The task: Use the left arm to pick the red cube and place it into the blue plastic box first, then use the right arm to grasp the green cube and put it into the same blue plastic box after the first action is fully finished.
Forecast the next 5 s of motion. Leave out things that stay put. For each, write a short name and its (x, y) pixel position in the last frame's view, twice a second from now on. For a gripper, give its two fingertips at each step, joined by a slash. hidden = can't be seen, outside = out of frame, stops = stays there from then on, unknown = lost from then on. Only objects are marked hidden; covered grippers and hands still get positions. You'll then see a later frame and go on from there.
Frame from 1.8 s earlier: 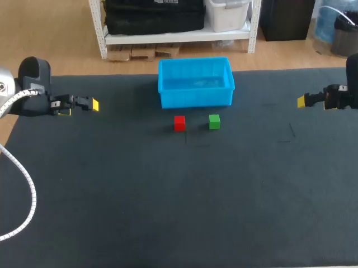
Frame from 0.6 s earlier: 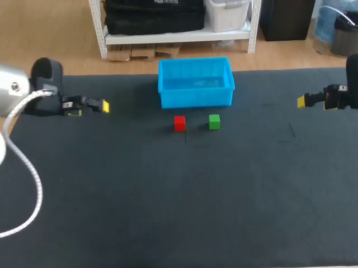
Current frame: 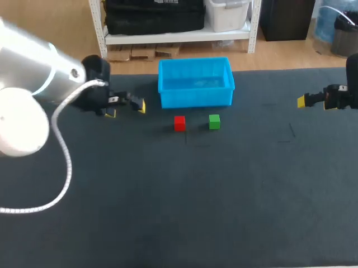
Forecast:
red cube: (180, 123) (180, 123) (180, 123) (180, 123) (180, 123) (180, 123) (180, 123) (180, 123) (179, 123) (178, 118) (175, 100)
robot's left gripper: (113, 115)/(141, 111) (116, 112)/(145, 110) (130, 113)/(160, 107) (138, 111)/(169, 107) (148, 114)/(179, 112) (159, 118)/(189, 117) (163, 120)/(192, 118) (164, 122)/(192, 120) (169, 124)/(184, 123) (171, 118)/(181, 118) (168, 98)/(178, 97)

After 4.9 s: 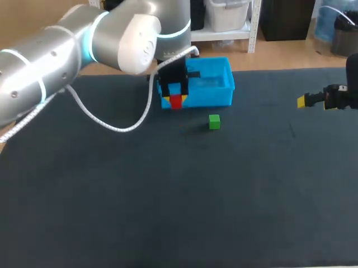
red cube: (176, 102) (171, 94) (170, 85) (176, 69) (177, 64) (178, 65) (173, 80) (168, 93) stops
robot's left gripper: (169, 101)/(179, 101) (162, 92)/(173, 91) (163, 85)/(173, 84) (171, 66)/(181, 65) (170, 63)/(180, 62) (171, 64)/(181, 63) (169, 68)/(184, 67) (162, 62)/(190, 62) (139, 57)/(168, 57) (111, 76)/(139, 76) (90, 108)/(118, 106)

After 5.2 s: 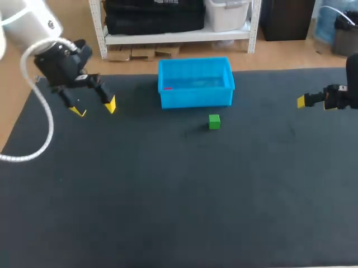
robot's left gripper: (83, 114)/(111, 112) (84, 112)/(111, 111) (84, 108)/(111, 108) (86, 106)/(112, 110) stops
robot's right gripper: (299, 105)/(325, 107) (299, 105)/(325, 107) (299, 105)/(325, 107) (299, 105)/(325, 107) (299, 105)/(325, 107) (299, 105)/(325, 107) (276, 96)/(304, 99) (239, 99)/(270, 101) (224, 101)/(255, 100) (221, 103)/(253, 102) (207, 108)/(237, 107)

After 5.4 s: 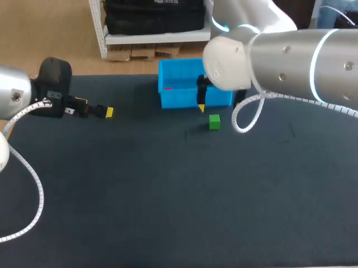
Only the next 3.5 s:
green cube: (214, 122) (214, 122) (214, 122) (215, 122) (215, 121) (215, 110) (214, 91) hidden
robot's right gripper: (205, 111)/(234, 109) (204, 120)/(232, 118) (202, 122)/(230, 120) (204, 123)/(227, 122) (210, 122)/(220, 122) (210, 112)/(219, 111) (209, 88)/(219, 86) (209, 86)/(219, 84)

